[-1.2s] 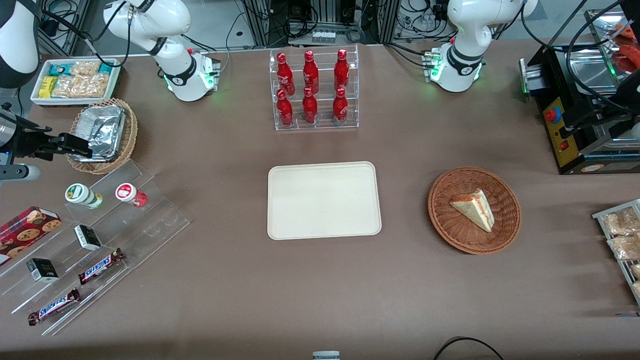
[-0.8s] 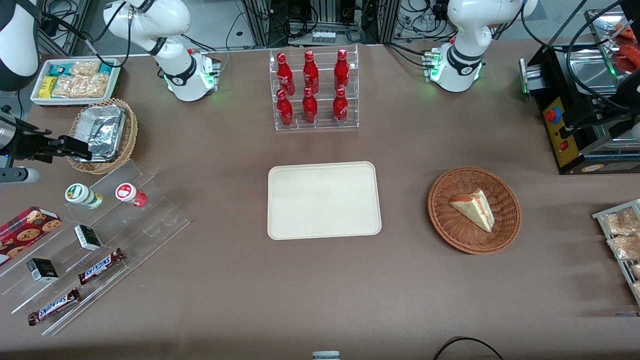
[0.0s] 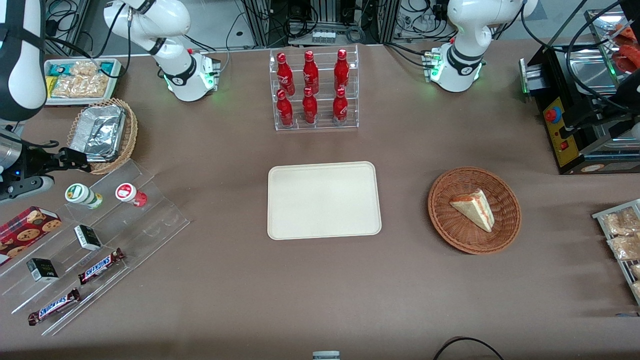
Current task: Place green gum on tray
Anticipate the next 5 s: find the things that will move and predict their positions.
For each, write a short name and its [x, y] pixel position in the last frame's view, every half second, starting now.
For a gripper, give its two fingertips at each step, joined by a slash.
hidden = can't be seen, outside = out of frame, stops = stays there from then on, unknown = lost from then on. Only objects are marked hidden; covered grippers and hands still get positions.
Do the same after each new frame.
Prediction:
green-lidded white gum bottle: [84, 196] [84, 196] [84, 196] [84, 196] [88, 195] [97, 194] [113, 192] [200, 189] [269, 191] hidden hidden
gripper: [56, 181]/[89, 170] [52, 194]/[82, 174] [59, 198]/[87, 177] [68, 200]/[95, 181] [77, 198]/[93, 186] [71, 199]/[87, 186] [101, 197]/[119, 184] [192, 186]/[209, 178] [263, 192]/[281, 188] [300, 193]/[317, 192] [308, 199]/[324, 198]

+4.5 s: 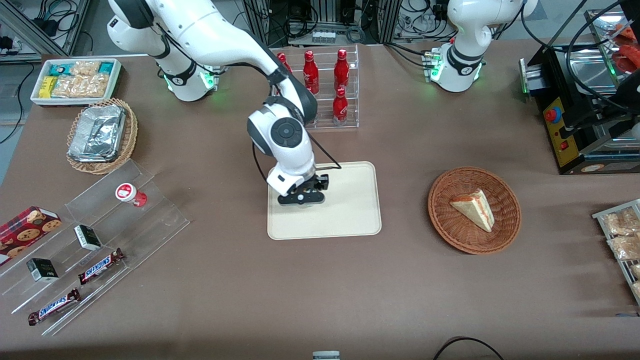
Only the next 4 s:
gripper: [301, 194]/[318, 192] [309, 199]/[325, 198] [306, 198]/[330, 196] [306, 199]/[332, 196] [300, 196]/[328, 191] [246, 202]/[276, 191] [177, 214]/[208, 203] [120, 203]/[152, 196] [83, 165]/[117, 160]

